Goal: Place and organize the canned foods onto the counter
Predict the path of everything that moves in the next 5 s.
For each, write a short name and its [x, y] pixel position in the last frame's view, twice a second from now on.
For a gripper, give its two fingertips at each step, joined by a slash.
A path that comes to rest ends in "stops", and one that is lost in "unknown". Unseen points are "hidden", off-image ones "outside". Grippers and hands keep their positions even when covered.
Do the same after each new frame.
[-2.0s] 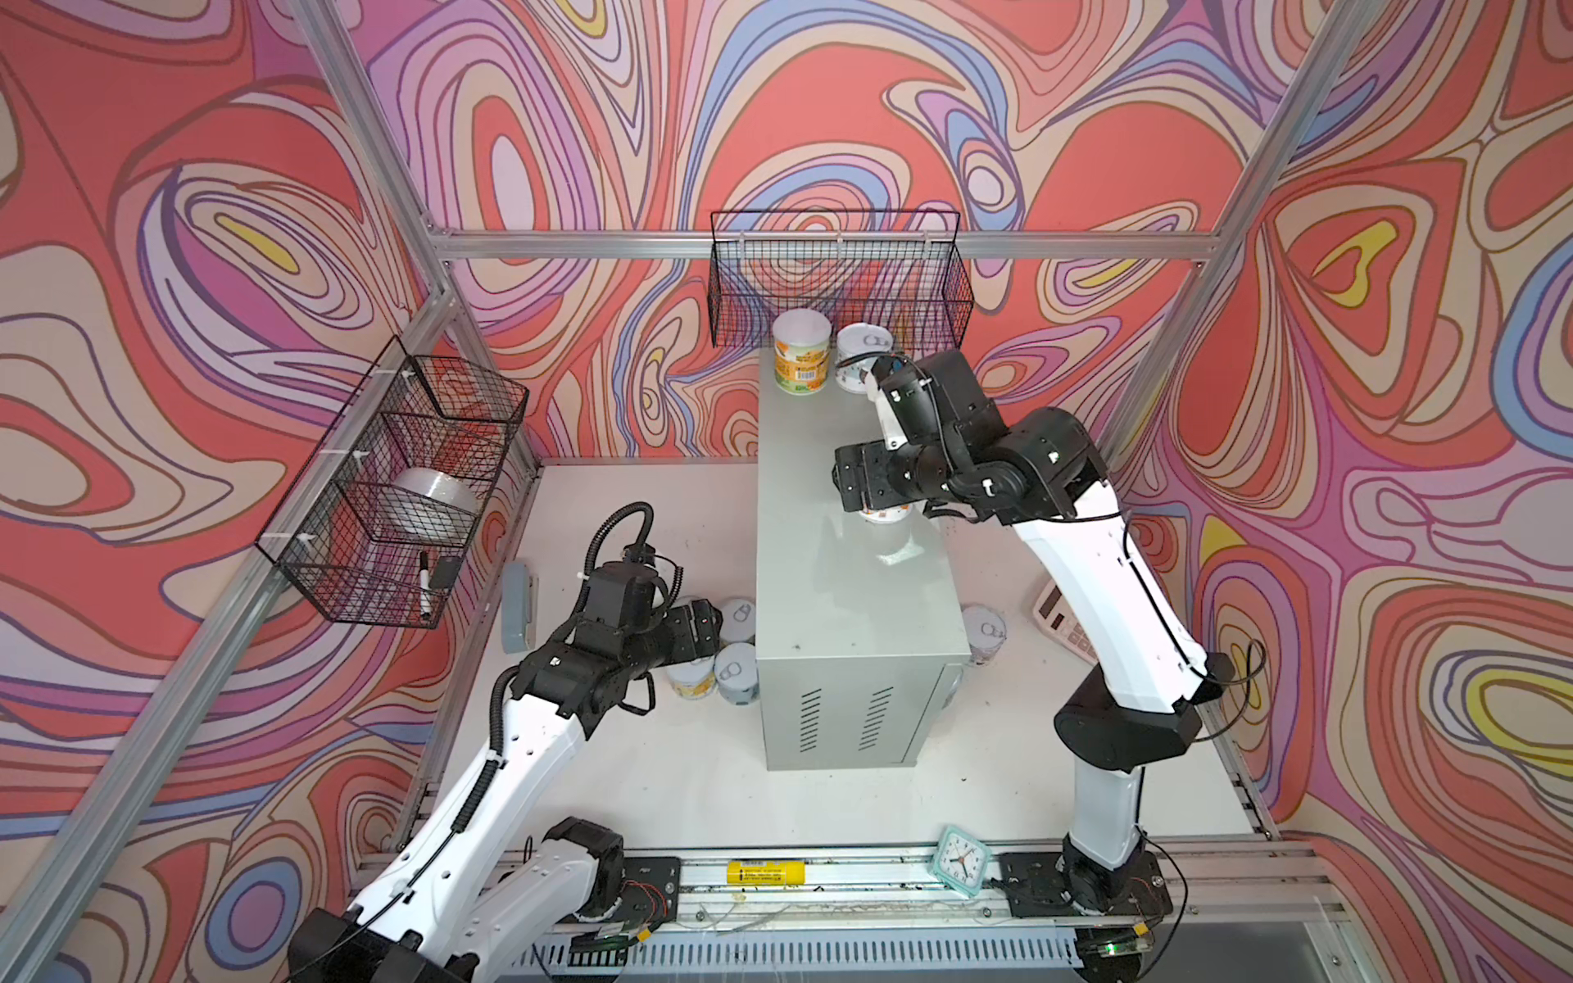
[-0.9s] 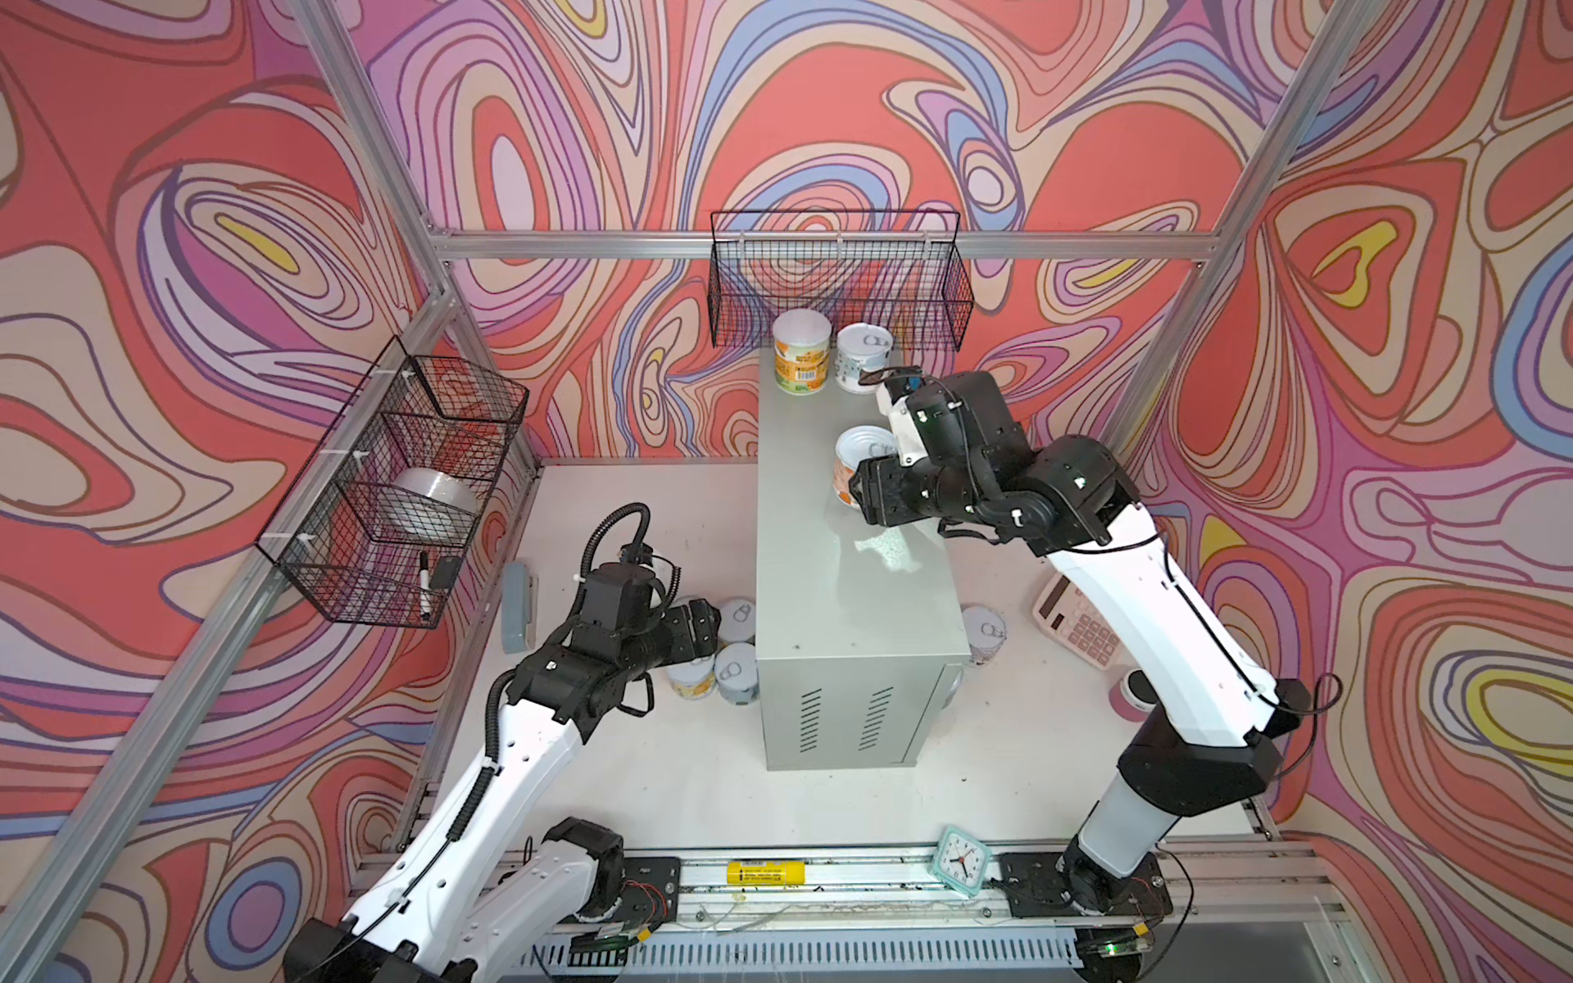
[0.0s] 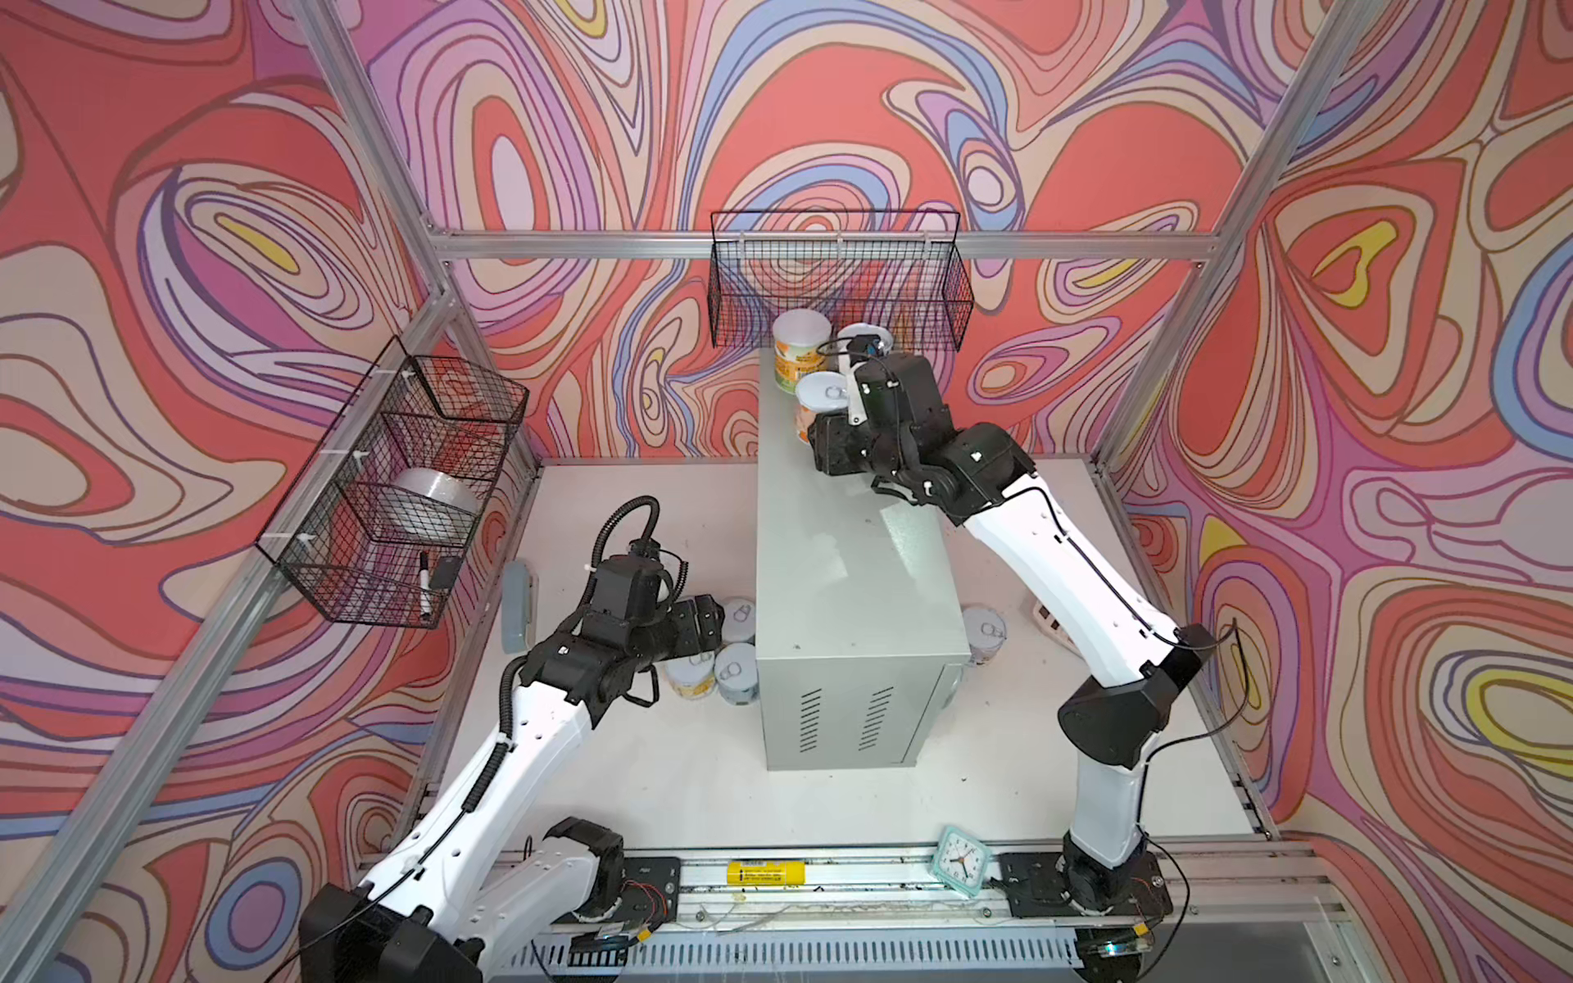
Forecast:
robot's left gripper: [667, 623]/[721, 613] [668, 619]/[722, 610] [669, 620]/[723, 611] [665, 620]/[725, 610] [654, 640]/[716, 627] [651, 684]/[710, 671] [656, 697]/[711, 686] [660, 693]/[713, 681] [665, 681]/[715, 668] [665, 679]/[709, 669] [650, 643]/[700, 635]
robot's right gripper: [811, 431]/[849, 428] [801, 424]/[837, 422] [796, 421]/[831, 420] [803, 429]/[851, 427] [968, 447]/[1028, 453] [964, 565]/[1017, 574] [959, 561]/[1010, 572] [958, 561]/[1009, 571] [953, 560]/[1004, 571] [948, 558]/[998, 569] [950, 545]/[1000, 556]

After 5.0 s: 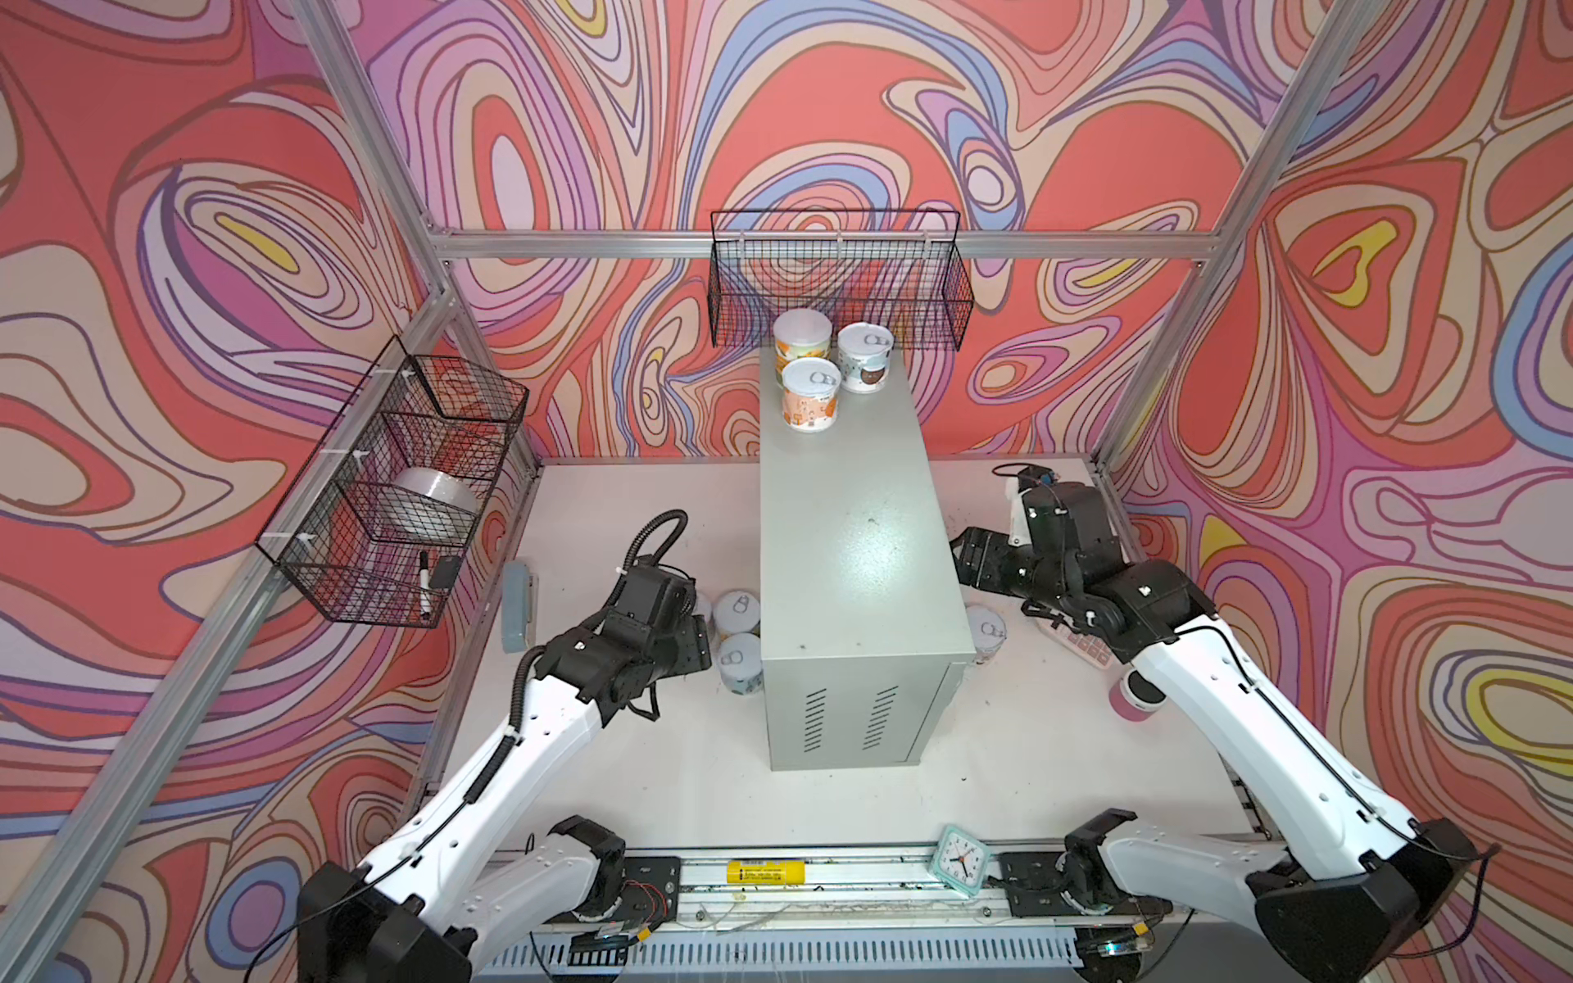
yellow-label can: hidden hidden hidden hidden hidden [823, 504] [820, 499] [817, 493] [818, 479] [843, 454] [871, 423]
robot's left gripper: [652, 647]/[701, 638] [640, 598]/[697, 597] [702, 517]/[762, 530] [793, 494]/[849, 514] [795, 487]/[868, 513] [797, 460]/[873, 488] [692, 483]/[772, 495] [671, 514]/[744, 512] [677, 517]/[747, 515] stops
robot's right gripper: [949, 548]/[998, 559] [975, 518]/[1029, 527] [1014, 496]/[1075, 505] [1025, 497]/[1086, 505] [993, 509]/[1047, 515] [961, 502]/[1007, 505] [881, 502]/[920, 495] [804, 500]/[850, 481] [796, 486]/[846, 467] [816, 454]/[868, 440] [854, 422]/[905, 415]

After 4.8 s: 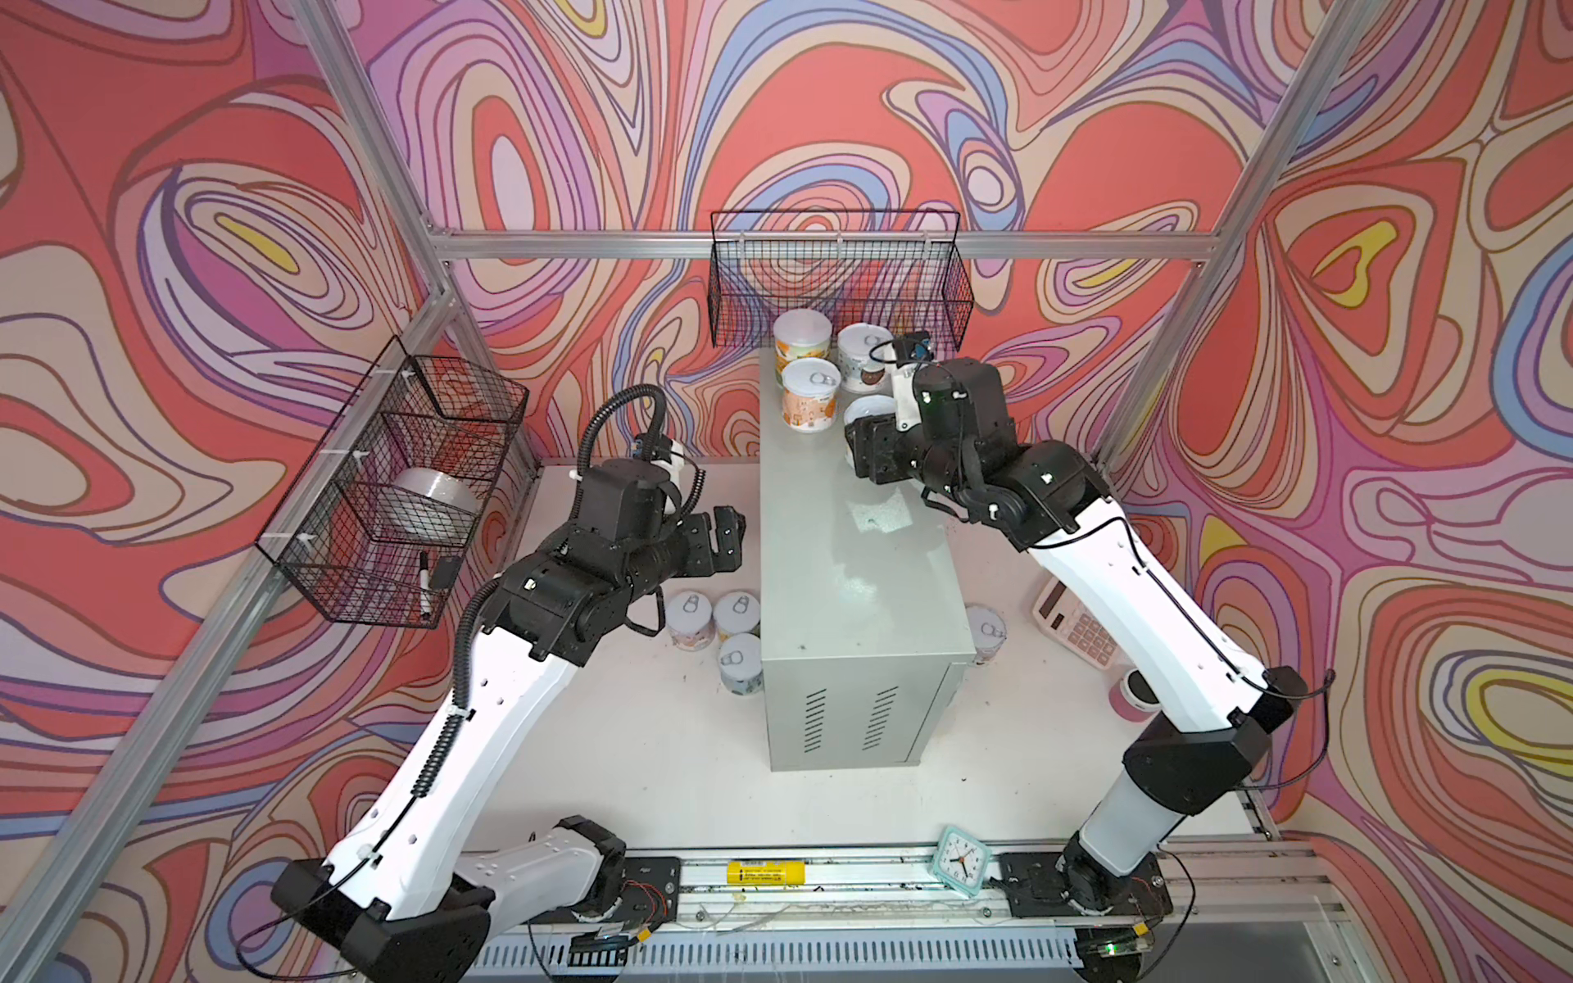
yellow-label can: [873, 433] [868, 405] [870, 403] stops
robot's right gripper: [850, 431]/[901, 422] [846, 399]/[895, 396] [844, 410]/[906, 405] [878, 429]/[927, 427] [860, 431]/[902, 430] [855, 409]/[895, 409] [854, 410]/[896, 411] [864, 412]/[905, 412] [932, 401]/[978, 404] [918, 404]/[960, 410] [905, 391]/[946, 397]

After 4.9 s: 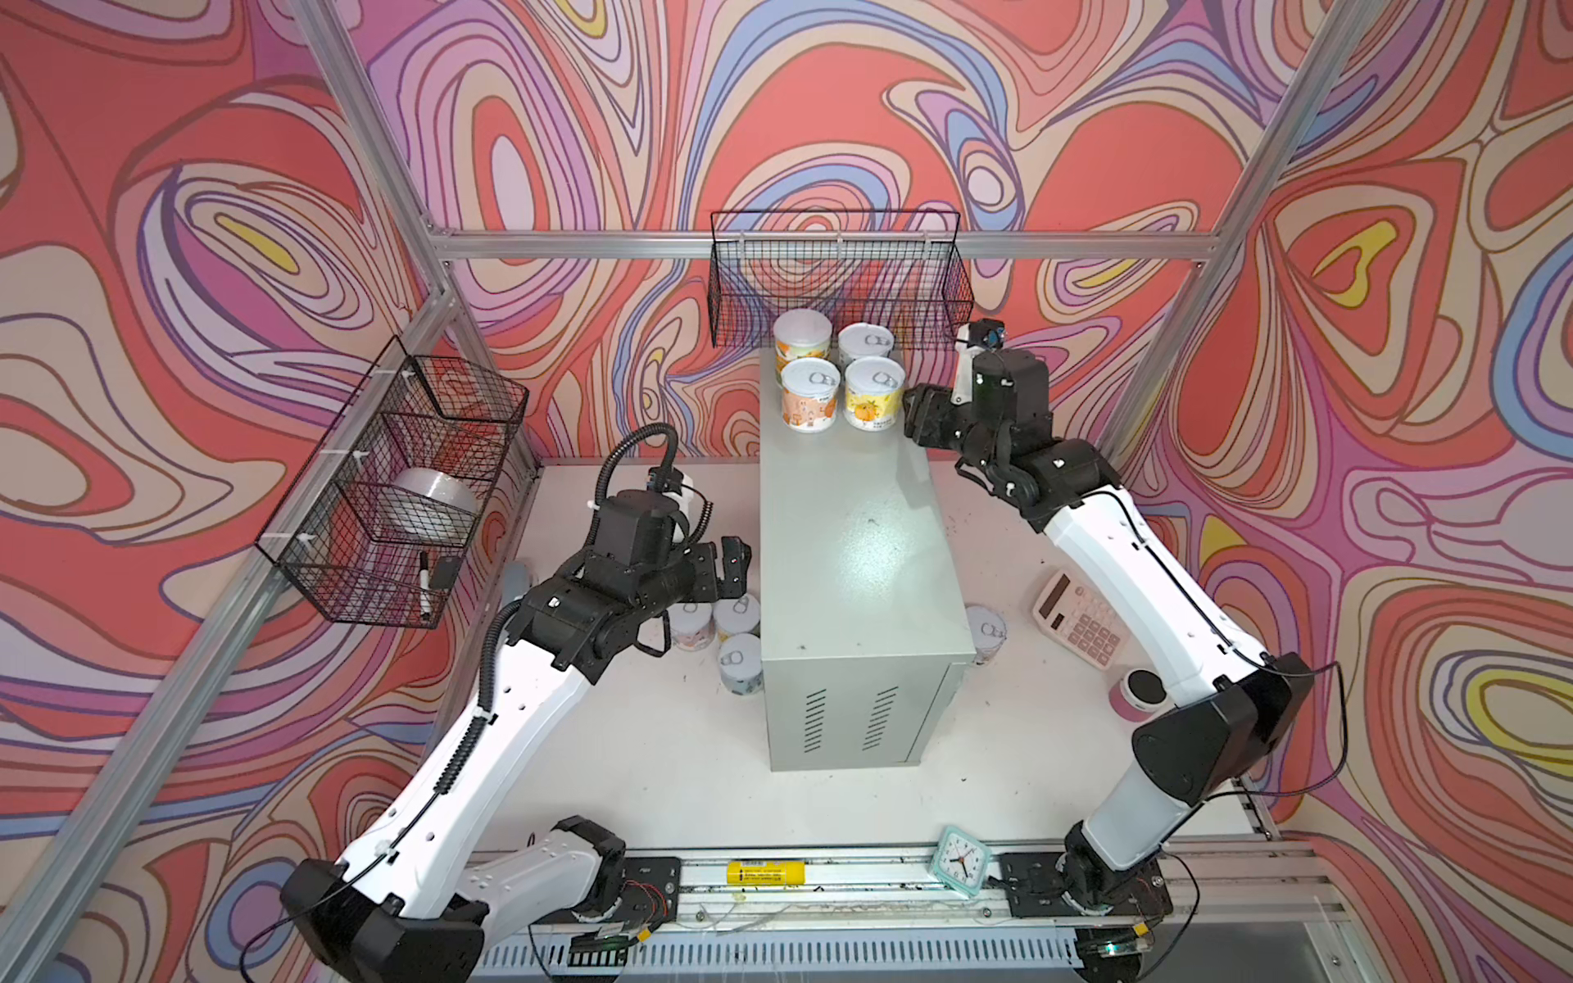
robot's left gripper: [680, 554]/[747, 552] [674, 553]/[742, 551] [656, 570]/[725, 567] [640, 609]/[709, 602] [651, 620]/[717, 612] [658, 617]/[724, 610] [662, 615]/[727, 609] [655, 614]/[720, 606] [662, 613]/[725, 605] stops
robot's right gripper: [906, 395]/[947, 400] [918, 394]/[959, 401] [1017, 468]/[1064, 488] [1004, 559]/[1062, 583] [986, 622]/[1035, 644] [973, 637]/[1022, 656] [965, 646]/[1015, 662] [960, 643]/[1010, 658] [960, 612]/[1009, 624] [959, 621]/[1006, 633] [962, 625]/[1006, 636]

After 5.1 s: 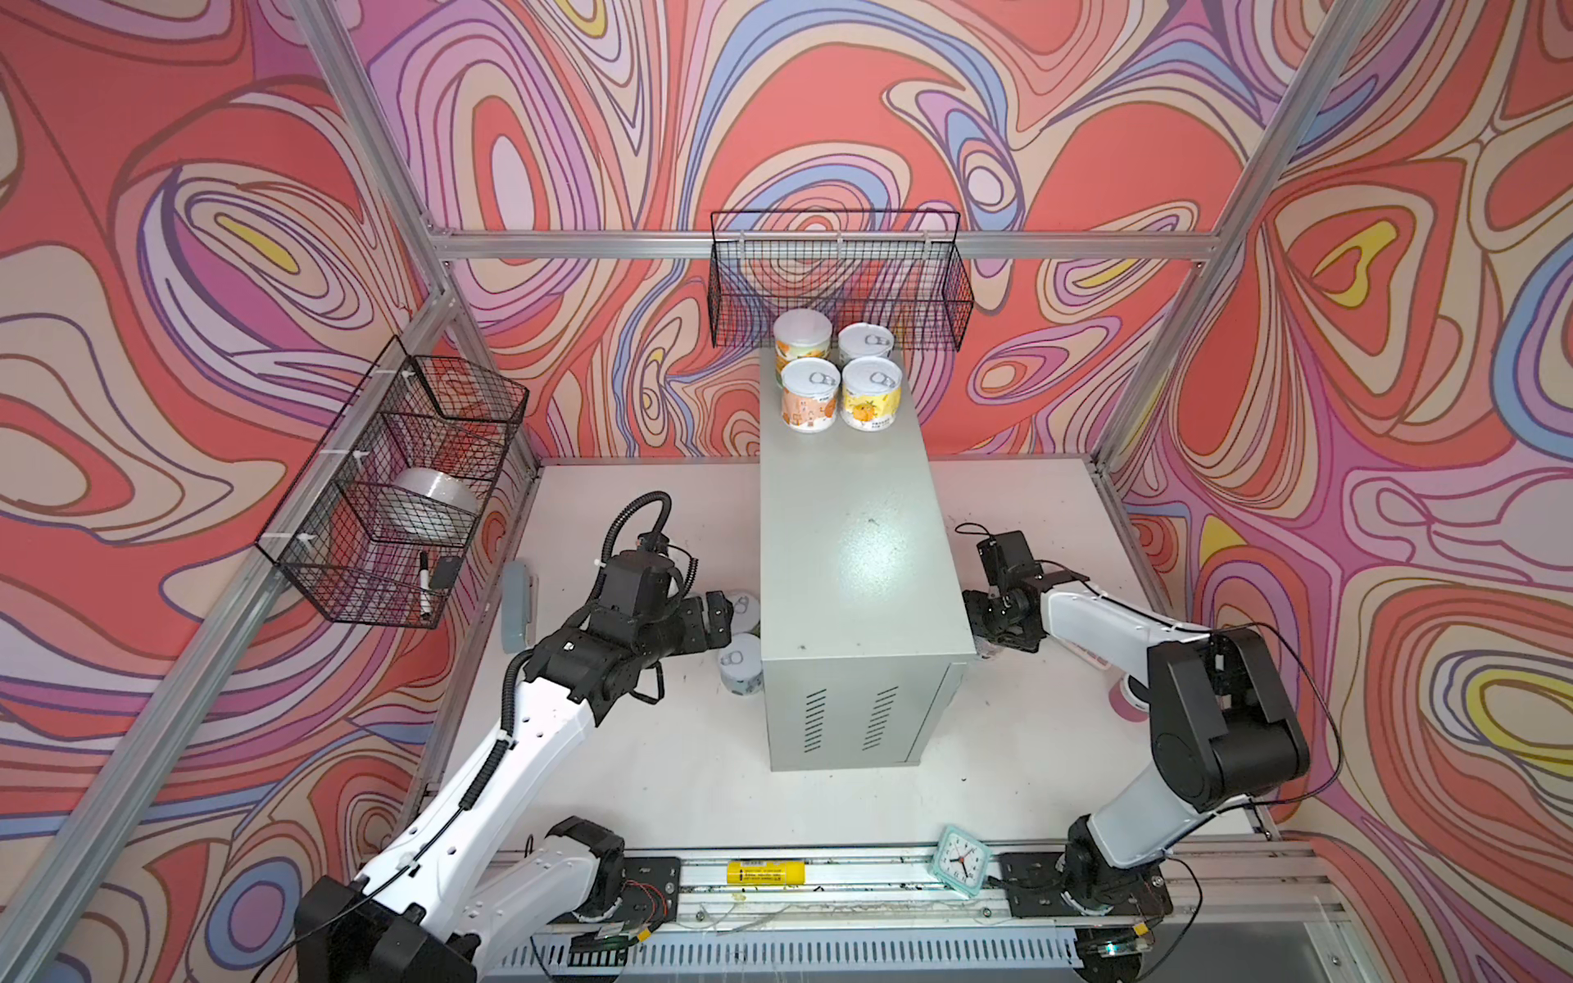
pink-label can: [981, 634] [981, 634] [1018, 591] [975, 500] [918, 483] [894, 478] [889, 480] [889, 478] [890, 474] [877, 453] [879, 441]
robot's right gripper: [962, 624]/[1006, 635] [964, 626]/[1008, 637] [998, 590]/[1047, 603] [961, 486]/[1018, 489] [891, 470]/[948, 462] [875, 469]/[930, 460] [845, 460]/[914, 449] [889, 460]/[956, 452] [878, 488]/[932, 480] [865, 472]/[909, 465] [871, 456]/[914, 450]

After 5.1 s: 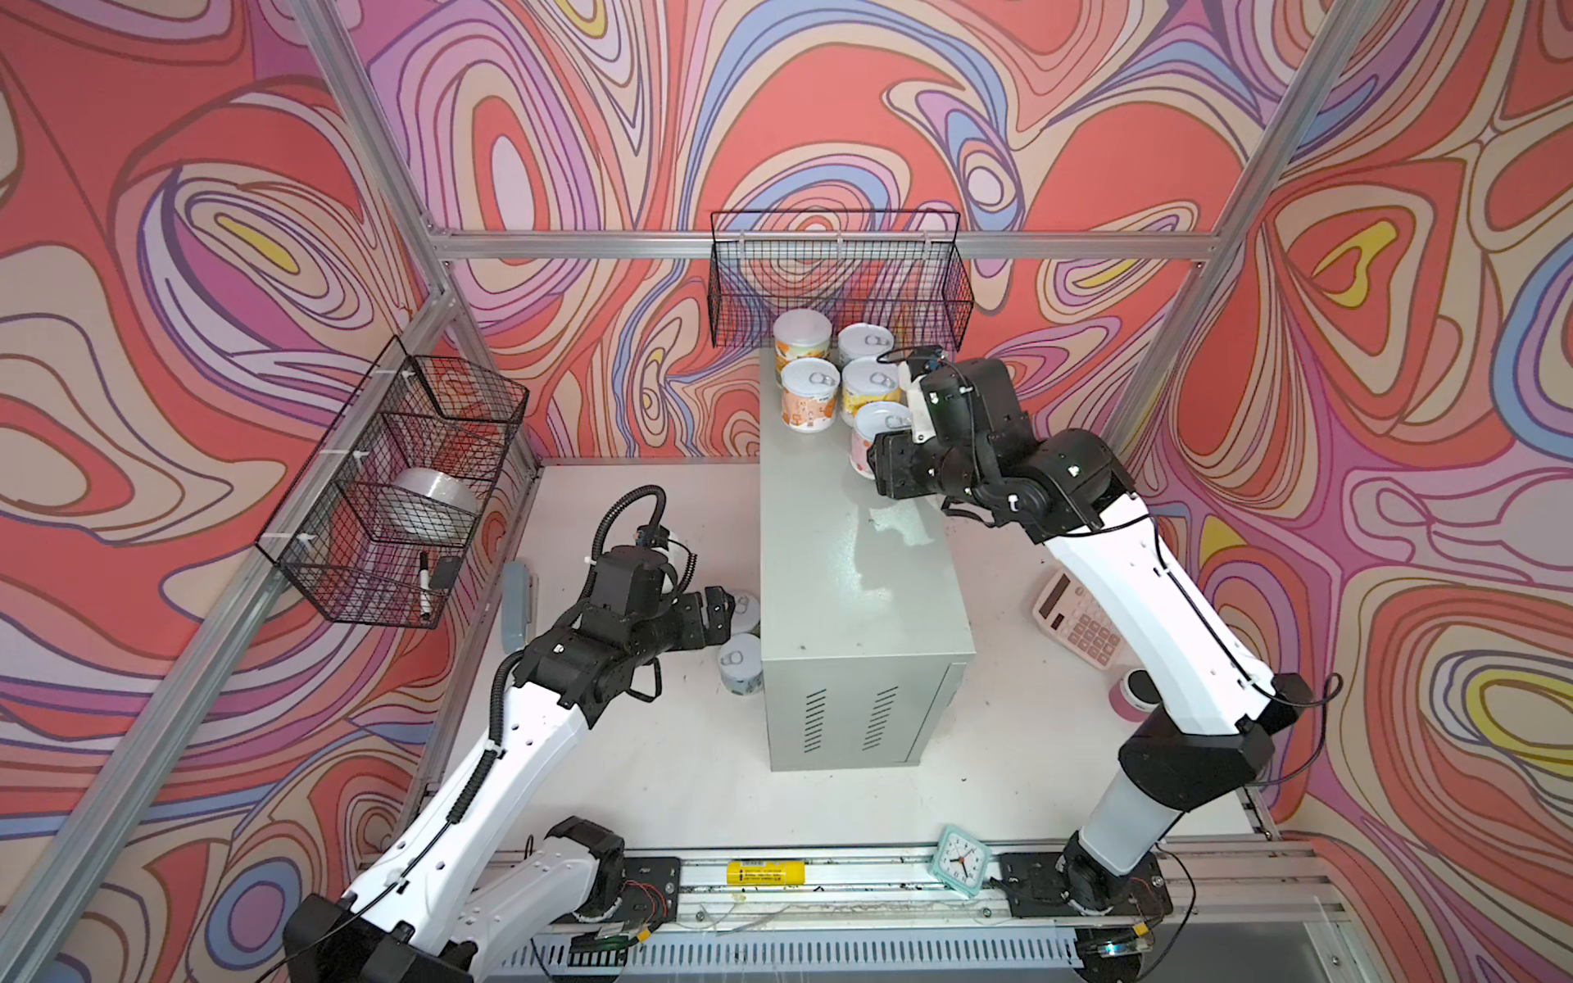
robot's left gripper: [671, 608]/[731, 602] [671, 609]/[731, 603] [668, 609]/[731, 603] [654, 621]/[718, 613] [647, 638]/[708, 627] [657, 643]/[710, 630] [659, 630]/[709, 615] [662, 623]/[703, 611] [661, 623]/[703, 612] [641, 598]/[689, 589] [637, 525]/[695, 527]
robot's right gripper: [871, 454]/[914, 449] [868, 449]/[910, 445] [864, 446]/[910, 442] [938, 476]/[996, 474] [954, 510]/[1012, 514] [954, 507]/[1010, 513] [955, 510]/[1011, 517] [945, 517]/[998, 523] [943, 522]/[995, 528] [974, 518]/[1028, 526] [1009, 509]/[1068, 520]

